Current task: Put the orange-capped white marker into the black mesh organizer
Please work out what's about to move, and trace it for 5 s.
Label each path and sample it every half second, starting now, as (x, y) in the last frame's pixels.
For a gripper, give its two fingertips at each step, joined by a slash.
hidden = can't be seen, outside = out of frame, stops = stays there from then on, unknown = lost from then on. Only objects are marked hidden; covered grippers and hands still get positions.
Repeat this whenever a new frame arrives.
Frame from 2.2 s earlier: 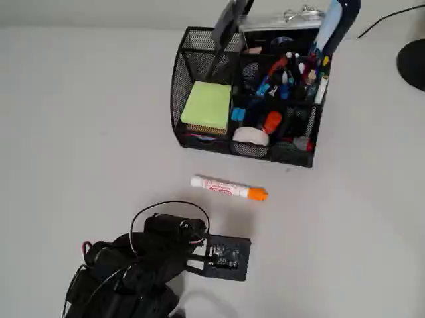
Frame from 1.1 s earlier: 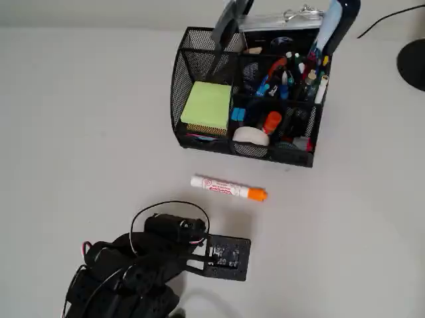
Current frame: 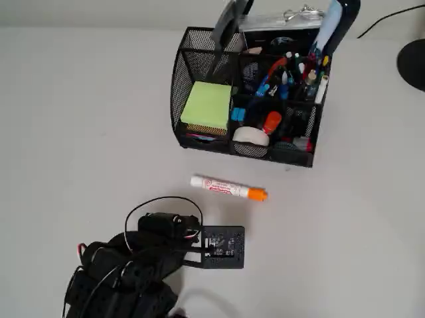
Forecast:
orange-capped white marker: (229, 188) (229, 188) (229, 188) (229, 194) (226, 194) (217, 131) (237, 66) (248, 60) (245, 88) (244, 99) (244, 98)
gripper: (196, 235)/(196, 233) (203, 228)/(203, 215) (212, 206)/(217, 187) (230, 204)/(236, 187) (231, 204)/(233, 197) (230, 132)/(227, 123) (255, 38)/(245, 33) (260, 48)/(251, 46) (262, 79)/(221, 66) (269, 58)/(218, 34) (222, 122)/(218, 113)

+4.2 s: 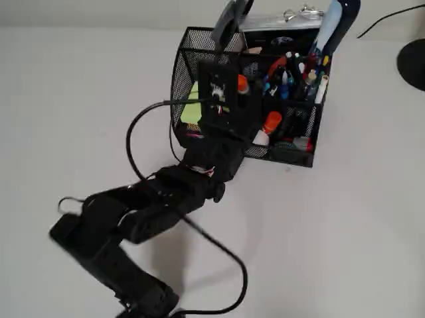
gripper: (266, 80)/(221, 66) (251, 55)/(205, 23) (197, 184)/(197, 183) (201, 237)/(201, 237) stops

